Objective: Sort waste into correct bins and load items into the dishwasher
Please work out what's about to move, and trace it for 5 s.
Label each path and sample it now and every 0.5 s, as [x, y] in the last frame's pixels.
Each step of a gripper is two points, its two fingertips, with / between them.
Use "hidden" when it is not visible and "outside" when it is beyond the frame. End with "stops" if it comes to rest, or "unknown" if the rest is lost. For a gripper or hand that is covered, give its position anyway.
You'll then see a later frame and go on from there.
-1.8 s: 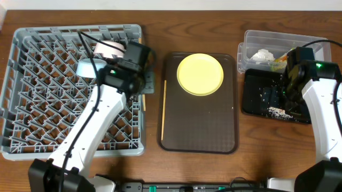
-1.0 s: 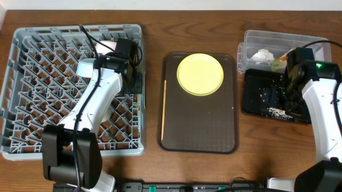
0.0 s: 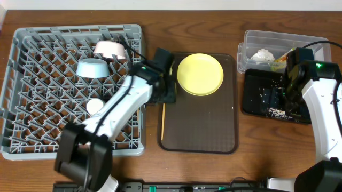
wooden chopstick: [164, 110] [166, 110] [169, 110] [169, 107] [148, 93] [134, 86] [131, 99] stops
yellow plate: [200, 74] [200, 74] [200, 74] [200, 74] [200, 74] [200, 74] [200, 74] [200, 74] [200, 74] [195, 76] [185, 73]
robot's left gripper: [159, 98]/[173, 98] [163, 109]/[176, 109] [167, 109]/[172, 109] [169, 107]/[170, 107] [142, 83]/[144, 82] [132, 83]/[134, 83] [128, 83]/[140, 84] [172, 68]/[188, 74] [202, 81]/[215, 91] [202, 92]/[210, 100] [203, 97]/[204, 98]

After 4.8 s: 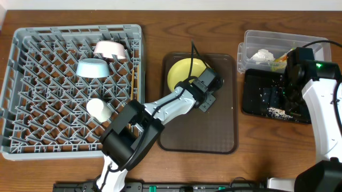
yellow plate: [190, 78] [178, 67] [160, 57] [140, 60] [136, 66] [136, 70] stops
robot's left gripper: [204, 97]/[205, 98] [206, 89]/[207, 90] [176, 64]/[177, 64] [145, 54]/[145, 53] [139, 58]/[139, 57] [127, 65]/[139, 59] [90, 70]/[112, 62] [79, 104]/[104, 95] [82, 119]/[110, 115] stops
robot's right gripper: [264, 109]/[294, 117] [264, 109]/[294, 117] [264, 109]/[294, 117] [264, 109]/[294, 117] [264, 109]/[294, 117] [263, 107]/[293, 115] [250, 68]/[276, 71] [249, 81]/[276, 86] [261, 102]/[291, 107] [261, 117]/[291, 123] [262, 115]/[292, 121]

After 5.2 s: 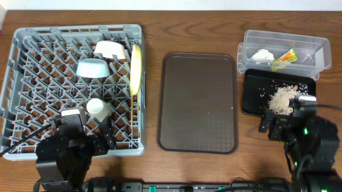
robot's left gripper: [80, 121]/[109, 117] [80, 121]/[109, 117] [80, 121]/[109, 117] [80, 121]/[109, 117] [80, 121]/[109, 117] [93, 116]/[120, 116] [97, 106]/[122, 106] [97, 109]/[122, 108] stops
robot's right gripper: [263, 106]/[296, 109] [266, 105]/[302, 105] [251, 110]/[280, 109] stops

